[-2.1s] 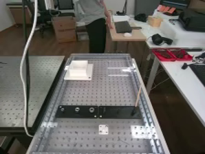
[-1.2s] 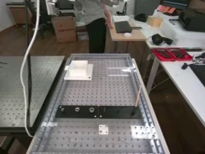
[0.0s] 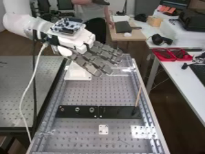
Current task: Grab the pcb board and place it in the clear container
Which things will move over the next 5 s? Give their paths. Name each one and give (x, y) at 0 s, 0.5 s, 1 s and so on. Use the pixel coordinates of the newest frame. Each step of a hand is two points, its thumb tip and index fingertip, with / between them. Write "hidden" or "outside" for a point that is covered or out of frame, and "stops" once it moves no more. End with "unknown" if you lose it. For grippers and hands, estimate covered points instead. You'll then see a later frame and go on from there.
five-fingered robot hand: (102, 48)/(122, 53) (94, 59)/(112, 78) (97, 73)/(106, 93) (98, 83)/(102, 99) (99, 90)/(100, 103) (102, 95)/(102, 105) (104, 97)/(104, 107) (104, 101)/(104, 110) (105, 101)/(104, 111) stops
human hand in black glove on the left: (105, 3)/(110, 4) (106, 8)/(109, 10) (107, 11)/(110, 14) (108, 14)/(110, 17) (109, 16)/(111, 19) (110, 18)/(112, 21) (111, 19)/(113, 22) (111, 20)/(113, 23) stops

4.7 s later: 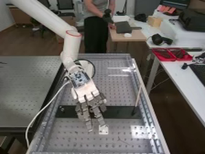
five-fingered robot hand: (105, 101)/(104, 111) (106, 103)/(105, 112) (106, 104)/(105, 113) (106, 106)/(105, 114) (106, 107)/(105, 115) (106, 109)/(105, 114) (106, 110)/(105, 114) (106, 110)/(105, 113) (106, 110)/(105, 113) (107, 107)/(106, 110) (108, 104)/(107, 108)

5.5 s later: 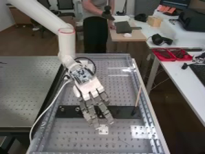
five-fingered robot hand: (108, 102)/(107, 105) (113, 81)/(113, 84) (118, 67)/(120, 70) (123, 60)/(125, 61) (123, 55)/(125, 56) (122, 54)/(125, 55) (123, 54)/(125, 55) (124, 49)/(127, 48) (126, 44)/(129, 41) (124, 37)/(129, 31) (114, 24)/(121, 16)
human hand in black glove on the left: (112, 18)/(114, 20) (113, 14)/(115, 15) (113, 12)/(116, 12) (113, 11)/(116, 11) (113, 11)/(116, 11) (113, 12)/(116, 12) (113, 13)/(116, 14) outside outside outside outside
bare human hand on the right: (110, 27)/(113, 29) (110, 27)/(113, 29) (110, 27)/(113, 29) (110, 27)/(113, 29) (110, 27)/(113, 29) (110, 27)/(113, 29) (110, 27)/(114, 29) (112, 26)/(117, 28) (114, 25)/(121, 27) (116, 25)/(123, 26) (115, 28)/(122, 27)

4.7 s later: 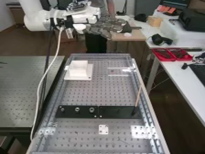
five-fingered robot hand: (119, 31)/(126, 23) (110, 19)/(117, 12) (109, 17)/(116, 9) (109, 16)/(116, 7) (109, 17)/(116, 8) (110, 17)/(116, 8) (110, 16)/(116, 7) stops

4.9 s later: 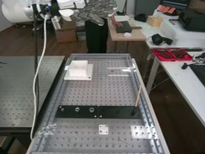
bare human hand on the right: (115, 27)/(122, 26) (118, 12)/(122, 14) (110, 26)/(112, 28) stops

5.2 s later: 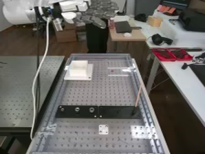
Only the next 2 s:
bare human hand on the right: (109, 26)/(112, 28) (109, 26)/(112, 28) (112, 26)/(116, 27) (113, 27)/(119, 27) (109, 27)/(112, 29)

